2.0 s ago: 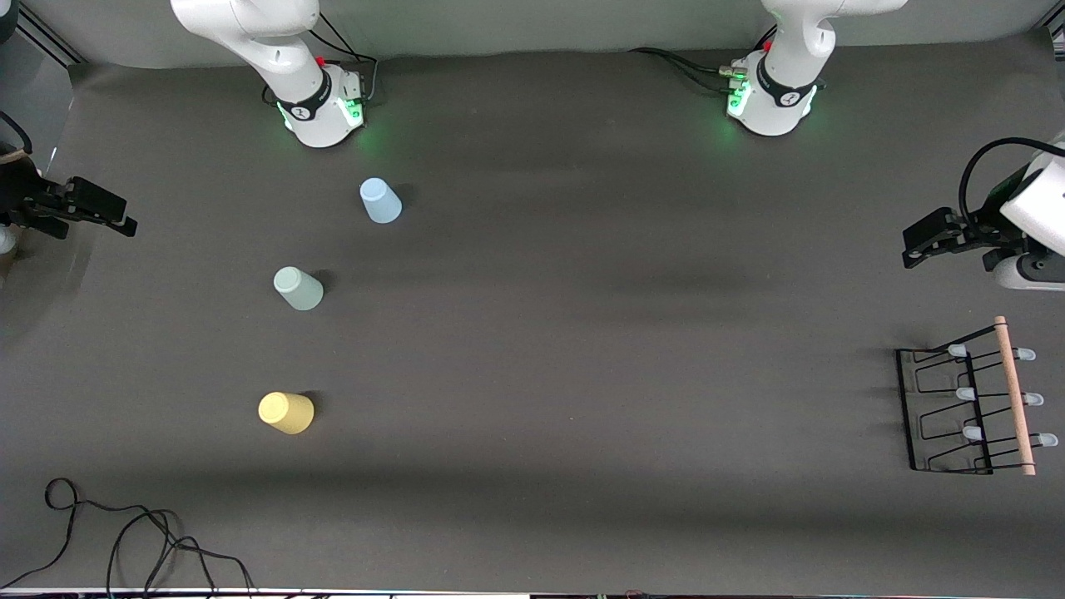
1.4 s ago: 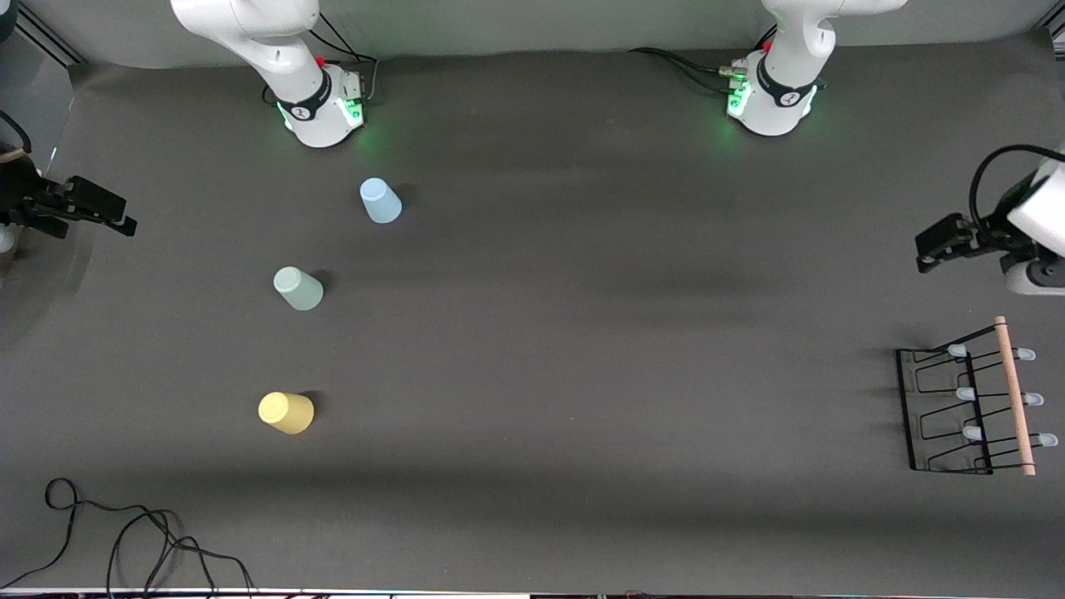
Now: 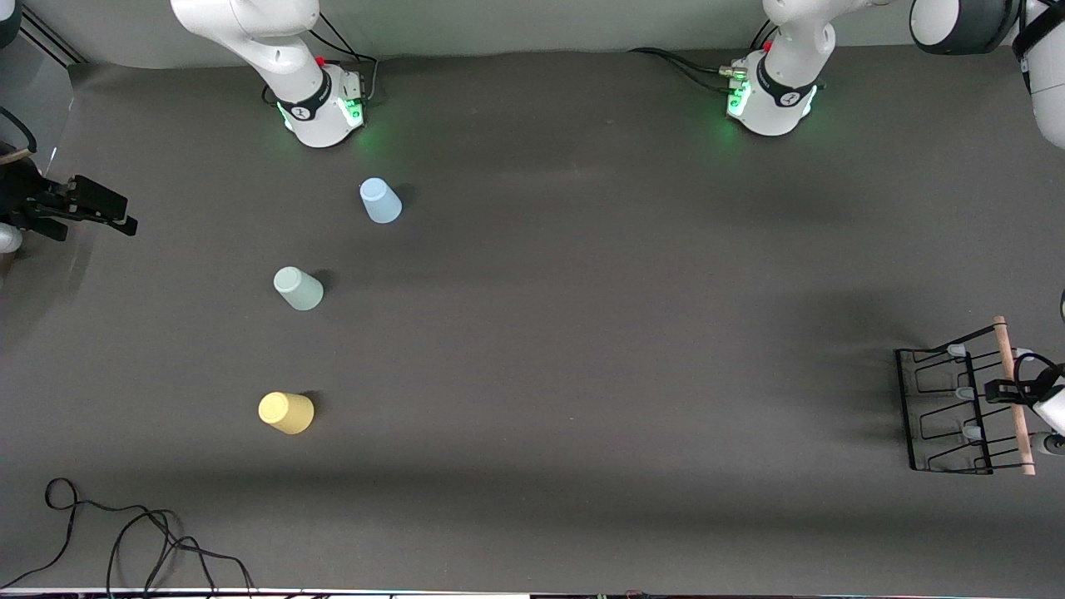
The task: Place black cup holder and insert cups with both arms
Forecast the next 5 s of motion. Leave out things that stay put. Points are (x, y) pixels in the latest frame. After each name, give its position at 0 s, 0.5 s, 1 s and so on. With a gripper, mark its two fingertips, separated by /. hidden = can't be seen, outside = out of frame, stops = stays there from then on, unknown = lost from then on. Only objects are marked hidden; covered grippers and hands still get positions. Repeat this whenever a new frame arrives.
black wire cup holder with wooden handle: (967, 404) (969, 409) (942, 416) (846, 392) (708, 347) (587, 308) (542, 292) (537, 284) (532, 280) (524, 278) (522, 278)
robot's left gripper: (990, 398)/(1034, 402) (1004, 405)/(1016, 406) (975, 410)/(986, 410) (892, 395)/(903, 394) (707, 340)/(717, 339) (580, 276)/(589, 275) (535, 276)/(544, 275) (525, 271)/(533, 270) (521, 268)/(529, 267) (508, 264)/(526, 263) (520, 280)/(574, 271)

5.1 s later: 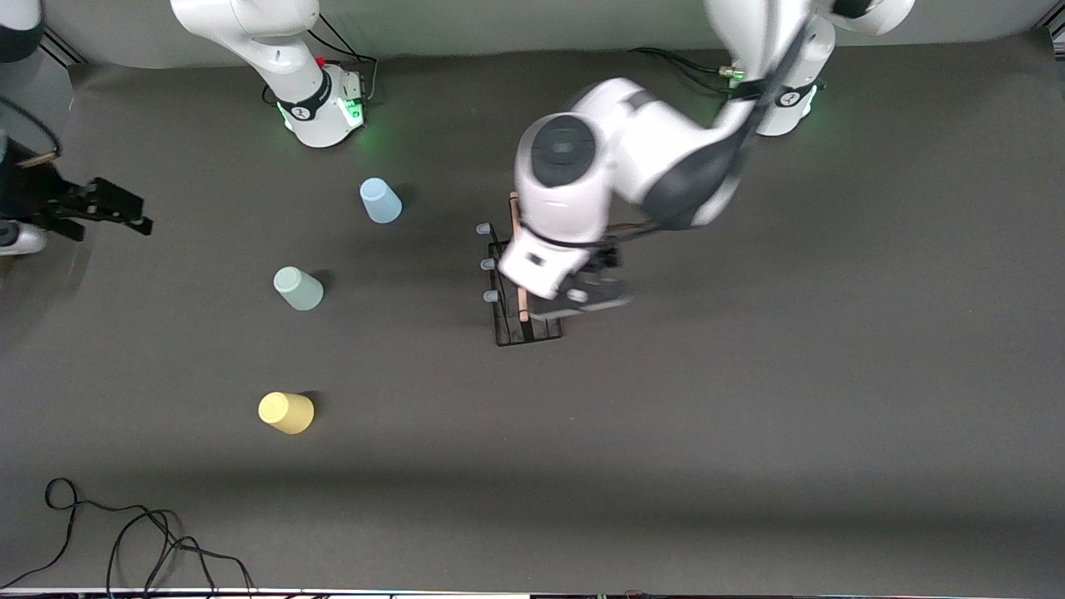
pale green cup: (298, 288) (298, 288) (298, 288) (298, 288) (296, 289) (271, 283) (274, 259) (353, 230) (433, 201) (458, 211) (475, 229)
robot's left gripper: (537, 286)/(593, 275) (684, 354)/(743, 337) (854, 337)/(925, 331) (904, 254)/(985, 252) (892, 223)/(965, 223) (901, 229)/(971, 225) (928, 248)/(998, 245) (919, 257)/(989, 255) (914, 253)/(984, 252) (912, 256)/(983, 254) (892, 257)/(963, 256)
robot's right gripper: (87, 234)/(149, 228) (144, 211)/(202, 202) (210, 263)/(259, 256) (251, 288)/(294, 283) (267, 283)/(306, 278) (258, 286)/(287, 283) (181, 219)/(217, 217) (286, 170)/(320, 182) (421, 167)/(445, 191) (462, 188)/(484, 212) (468, 206)/(488, 229)

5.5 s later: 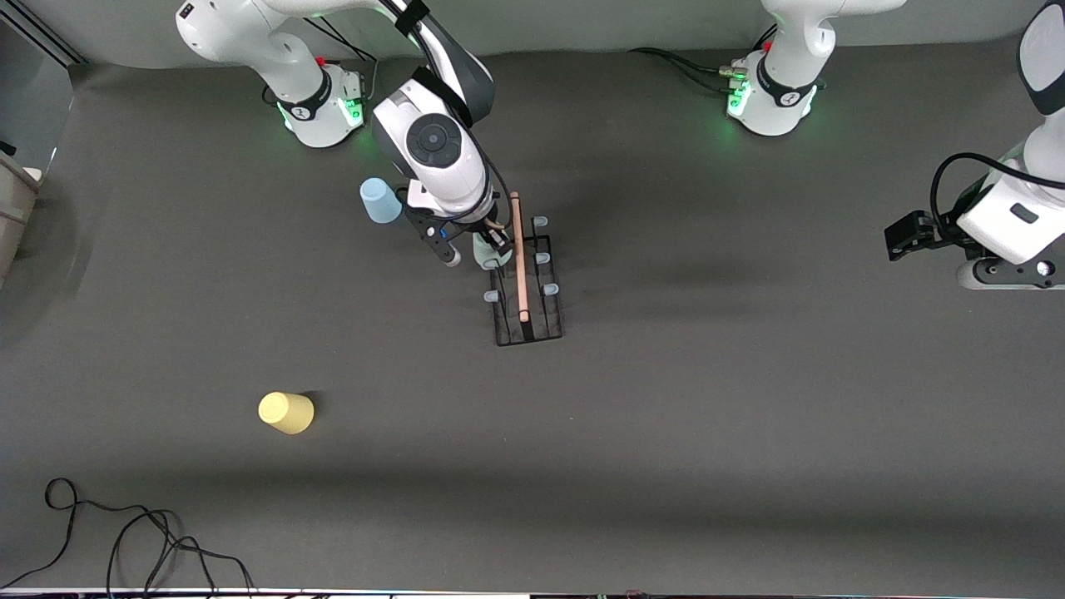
yellow cup: (286, 411) (286, 411) (286, 411) (286, 411) (286, 411) (285, 411) (276, 413) (206, 351) (328, 276) (476, 241) (484, 276)
robot's left gripper: (894, 255)/(965, 254) (899, 253)/(970, 252) (901, 254)/(973, 252) (906, 248)/(978, 246) (918, 250)/(990, 246) (922, 253)/(993, 249) (917, 255)/(987, 251) (923, 255)/(994, 250) (919, 254)/(990, 250) (913, 252)/(982, 249) (908, 252)/(977, 249)
robot's right gripper: (480, 225)/(499, 248) (455, 187)/(488, 224) (294, 250)/(344, 274) (162, 361)/(222, 358) (217, 409)/(268, 403) (253, 416)/(298, 413) (252, 416)/(285, 414) (181, 355)/(221, 356) (305, 268)/(341, 285) (458, 226)/(486, 251) (459, 267)/(481, 294)

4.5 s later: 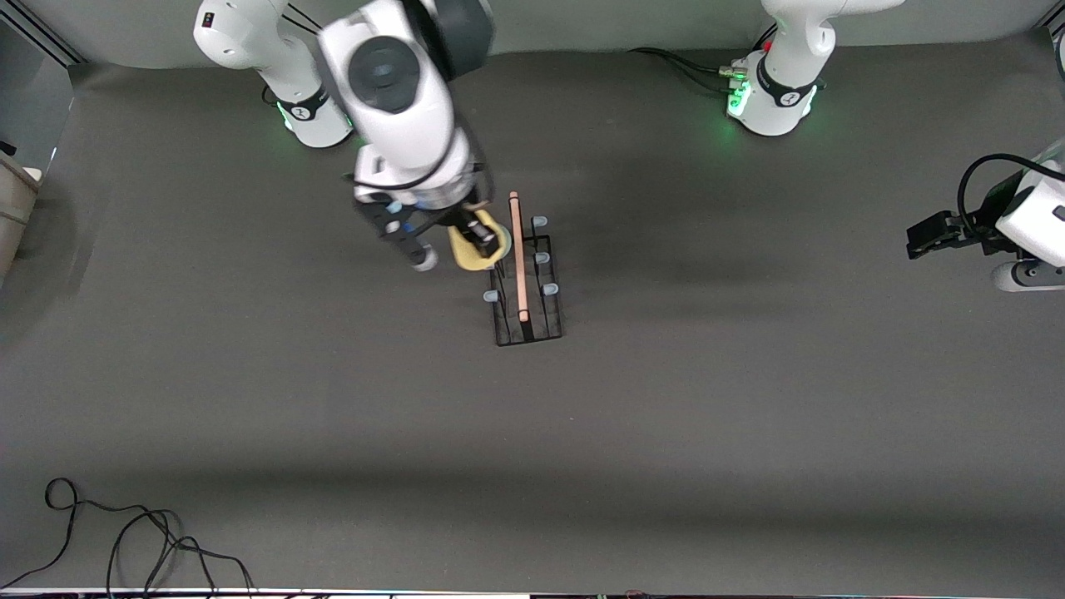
yellow cup: (476, 241) (484, 276) (480, 300) (491, 303) stops
robot's right gripper: (458, 226)/(486, 251) (459, 267)/(481, 294) (467, 285)/(487, 310) (476, 290)/(495, 314) (454, 269)/(484, 308) (335, 214)/(382, 248) (216, 225)/(275, 247) (80, 247)/(144, 251) (64, 255)/(130, 252) stops

